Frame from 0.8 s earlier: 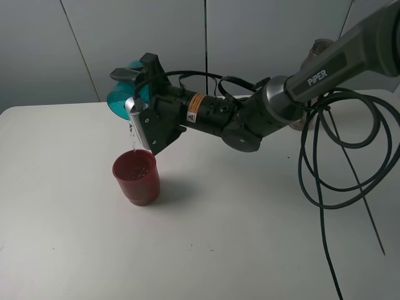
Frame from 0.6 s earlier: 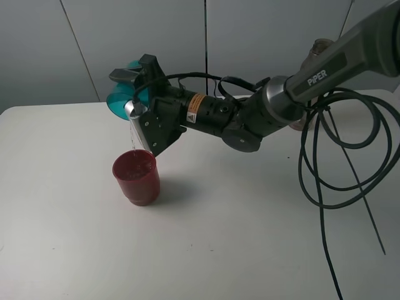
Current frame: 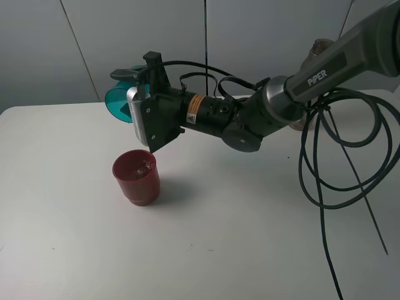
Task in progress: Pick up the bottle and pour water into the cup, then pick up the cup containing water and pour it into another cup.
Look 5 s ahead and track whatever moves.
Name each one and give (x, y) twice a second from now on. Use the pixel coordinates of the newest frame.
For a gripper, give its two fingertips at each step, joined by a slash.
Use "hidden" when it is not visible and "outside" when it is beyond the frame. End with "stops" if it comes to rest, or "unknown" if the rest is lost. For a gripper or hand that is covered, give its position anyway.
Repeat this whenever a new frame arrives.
teal translucent cup: (127, 96) (150, 81) (212, 88) (223, 108) (227, 116) stops
black robot gripper: (122, 109)/(111, 75) (136, 96)/(150, 70) (193, 86)/(221, 80) (203, 103)/(232, 99) (208, 111)/(236, 107) (204, 115)/(240, 106) (202, 121)/(238, 106) (234, 117)/(257, 101) (265, 106)/(280, 89) outside outside

